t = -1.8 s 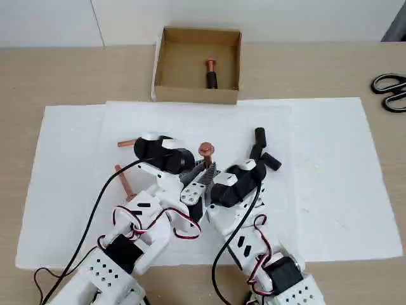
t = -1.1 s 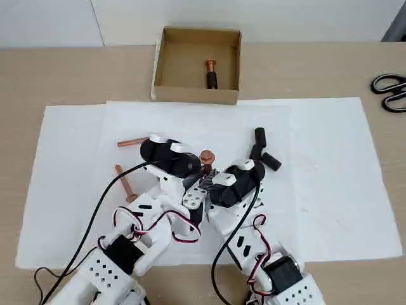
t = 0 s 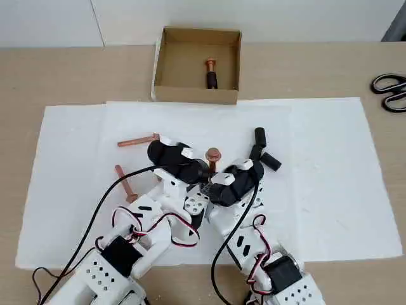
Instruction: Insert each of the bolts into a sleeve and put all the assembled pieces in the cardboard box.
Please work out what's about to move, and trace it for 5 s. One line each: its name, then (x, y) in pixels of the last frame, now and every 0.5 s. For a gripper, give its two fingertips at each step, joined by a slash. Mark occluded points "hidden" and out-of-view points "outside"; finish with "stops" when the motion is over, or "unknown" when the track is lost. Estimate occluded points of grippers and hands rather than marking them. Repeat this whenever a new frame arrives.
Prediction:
copper bolt: (213, 163) (211, 172) (214, 179) (215, 180) (256, 166) (255, 125) (242, 78) (230, 43) (227, 51) (227, 49) (232, 41)
black sleeve: hidden hidden hidden (215, 184) hidden hidden hidden hidden hidden hidden (222, 78)
left gripper: (209, 176)/(217, 177) (206, 176)/(219, 179) (202, 182)/(218, 188) (95, 155)/(110, 154) (77, 175)/(90, 174) (78, 182)/(91, 182) (79, 184)/(92, 184) stops
right gripper: (204, 180)/(214, 177) (204, 180)/(214, 177) (204, 180)/(215, 177) (207, 178)/(218, 175) (249, 164)/(261, 163) (248, 123)/(260, 123) (234, 77)/(246, 76) (222, 43)/(234, 42) (219, 54)/(230, 51) (219, 53)/(231, 50) (223, 45)/(240, 42)

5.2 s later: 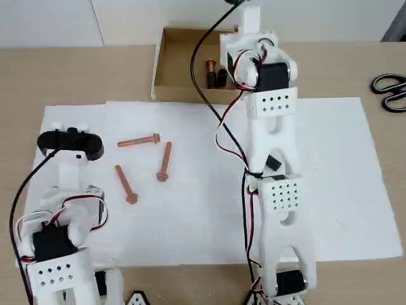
copper bolt: (233, 37) (222, 81) (227, 83) stops
black sleeve: (222, 78) (216, 68) (217, 67) (221, 66) (228, 65) (233, 65) stops
assembled copper bolt and black sleeve: (211, 74) (202, 73) (181, 71) (172, 71) stops
black sleeve: (271, 161) (271, 161) (271, 161) (271, 161) (271, 161) (271, 161) (271, 161) (271, 162) (271, 163) (276, 155) (284, 141)
left gripper: (80, 186)/(93, 186) (80, 186)/(93, 186) (80, 186)/(93, 186) (80, 186)/(93, 186) (80, 186)/(92, 186) (79, 186)/(92, 186) (79, 186)/(92, 186) (79, 186)/(92, 186) (79, 186)/(92, 186) (77, 181)/(91, 180) (74, 172)/(89, 172)
right gripper: (225, 42)/(243, 39) (220, 53)/(242, 50) (219, 62)/(242, 60) (230, 74)/(251, 73) (246, 104)/(267, 101) (261, 139)/(280, 132) (264, 162)/(281, 151) (264, 164)/(279, 153) (265, 165)/(276, 155) (269, 157)/(279, 147) (276, 144)/(287, 133)

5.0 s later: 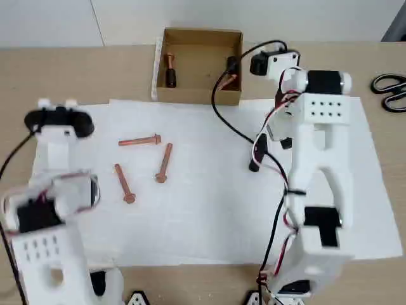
copper bolt: (141, 141) (141, 141) (141, 141) (141, 141) (140, 146) (140, 151) (140, 154) (140, 151) (139, 149) hidden (100, 97)
black sleeve: (284, 141) (283, 147) (282, 153) (281, 158) (281, 158) (281, 158) (281, 159) (281, 159) (281, 158) (284, 153) (288, 146)
left gripper: (74, 172)/(89, 172) (93, 158)/(104, 162) (112, 144)/(120, 152) (131, 130)/(135, 142) (131, 133)/(134, 147) (134, 138)/(136, 153) (145, 147)/(146, 163) (145, 148)/(145, 156) (140, 126)/(143, 133) (116, 91)/(125, 94) (96, 97)/(107, 97)
right gripper: (276, 144)/(287, 133) (275, 149)/(286, 139) (274, 154)/(285, 145) (273, 159)/(284, 151) (273, 159)/(284, 151) (273, 160)/(284, 151) (273, 160)/(284, 151) (273, 160)/(284, 151) (273, 160)/(284, 151) (275, 155)/(288, 147) (266, 154)/(281, 146)

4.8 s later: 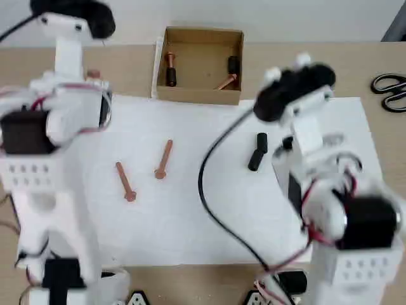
copper bolt: (94, 83) (110, 119) (140, 116) (193, 118) (214, 130) (215, 139) (216, 141) (215, 157) (214, 167) (214, 169) (216, 171)
black sleeve: (288, 146) hidden hidden (225, 172) (225, 173) hidden hidden hidden hidden hidden hidden
left gripper: (90, 83)/(100, 83) (104, 118)/(116, 119) (134, 114)/(147, 114) (187, 115)/(201, 115) (208, 126)/(222, 127) (210, 135)/(223, 136) (210, 138)/(223, 138) (209, 153)/(223, 154) (208, 163)/(222, 165) (208, 165)/(221, 167) (207, 166)/(221, 171)
right gripper: (278, 150)/(294, 142) (247, 160)/(261, 153) (230, 171)/(243, 166) (216, 172)/(230, 168) (216, 175)/(229, 170) (213, 176)/(226, 172) stops

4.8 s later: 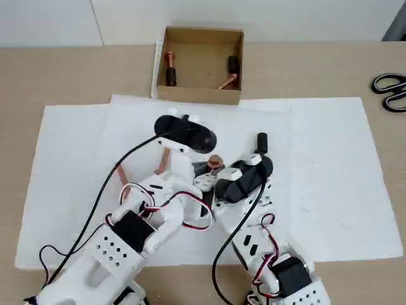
copper bolt: (215, 169) (217, 173) (218, 175) (227, 174) (240, 172) hidden hidden hidden hidden hidden (188, 76)
black sleeve: hidden hidden (217, 180) (226, 179) (239, 177) hidden hidden hidden hidden hidden (195, 81)
left gripper: (208, 165)/(221, 168) (204, 169)/(220, 176) (191, 160)/(211, 167) (138, 151)/(159, 154) (81, 166)/(99, 165) (76, 172)/(94, 172) (71, 179)/(89, 178) (69, 183)/(86, 182) stops
right gripper: (211, 177)/(224, 172) (211, 175)/(224, 171) (211, 174)/(224, 171) (220, 173)/(232, 170) (229, 157)/(241, 154) (220, 118)/(232, 115) (212, 80)/(224, 76) (211, 56)/(223, 52) (220, 53)/(235, 49) (230, 51)/(248, 46) (241, 71)/(261, 65)

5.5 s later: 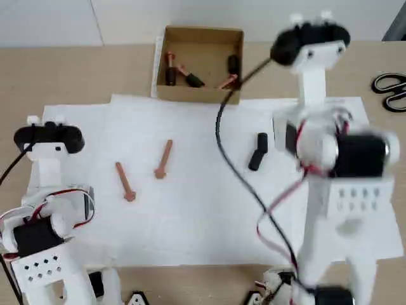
right gripper: (277, 118)/(300, 114) (276, 168)/(297, 165) (281, 165)/(301, 161) (275, 161)/(295, 156) (242, 157)/(262, 152) (242, 153)/(264, 149) (243, 156)/(265, 154) (242, 160)/(264, 160) (244, 160)/(263, 161) stops

